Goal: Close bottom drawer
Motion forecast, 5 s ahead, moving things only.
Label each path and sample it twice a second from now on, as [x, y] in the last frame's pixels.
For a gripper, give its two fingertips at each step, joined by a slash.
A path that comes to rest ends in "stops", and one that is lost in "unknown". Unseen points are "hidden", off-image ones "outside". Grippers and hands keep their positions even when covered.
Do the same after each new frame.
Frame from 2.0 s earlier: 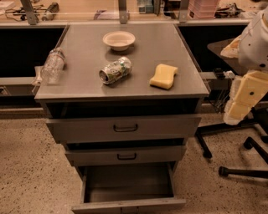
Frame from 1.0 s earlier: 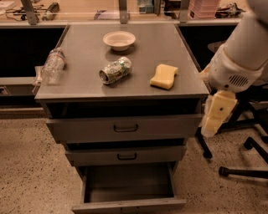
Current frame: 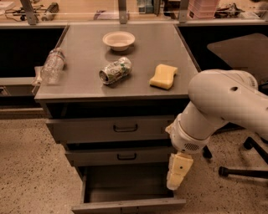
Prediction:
robot gripper with yellow fingers: [166, 130]/[171, 188] [161, 136]/[169, 195] [153, 163]/[165, 212] [153, 163]/[163, 212] [153, 163]/[162, 212] [152, 178]/[157, 212] [151, 192]/[153, 212] [148, 202]/[149, 212] [145, 211]/[146, 212] [144, 212]/[144, 212] [142, 212]/[143, 212]

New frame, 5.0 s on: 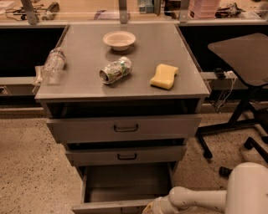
grey drawer with black handle: [128, 189] [129, 189] [129, 187] [128, 185] [128, 183] stops
robot gripper with yellow fingers: [142, 212]/[143, 212] [141, 212]/[142, 212] [139, 211]/[139, 212] [133, 210]/[134, 212] [125, 210]/[126, 212] [117, 211]/[119, 212] [100, 212]/[102, 212] [100, 212]/[101, 212] [102, 212]/[103, 212] [112, 212]/[114, 212] [119, 212]/[120, 212]

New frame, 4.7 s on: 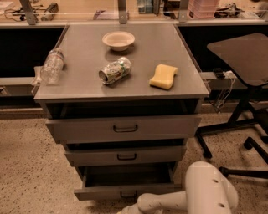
grey drawer with black handle: [128, 181] [128, 181] [128, 181] [128, 181] [128, 181] [128, 181] [128, 180] [127, 178] [127, 177] stops
robot gripper with yellow fingers: [116, 212]/[117, 212] [120, 212]/[121, 212] [122, 211]/[123, 212] [126, 206]/[126, 209] [134, 197]/[134, 199] [139, 192]/[139, 194] [138, 191]/[138, 193] [140, 187]/[140, 189] [140, 184]/[140, 186] [141, 181]/[141, 183] [141, 180]/[141, 182]

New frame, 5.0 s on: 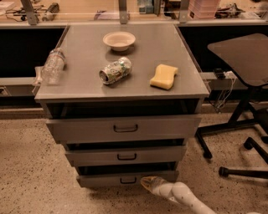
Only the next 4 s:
robot gripper with yellow fingers: [141, 180]/[141, 182] [139, 178]/[139, 181] [137, 178]/[136, 180] [136, 177]/[135, 181] [137, 177]/[135, 183] [138, 178]/[134, 187] [139, 176]/[135, 188] [141, 176]/[138, 186] [145, 180]/[144, 182]

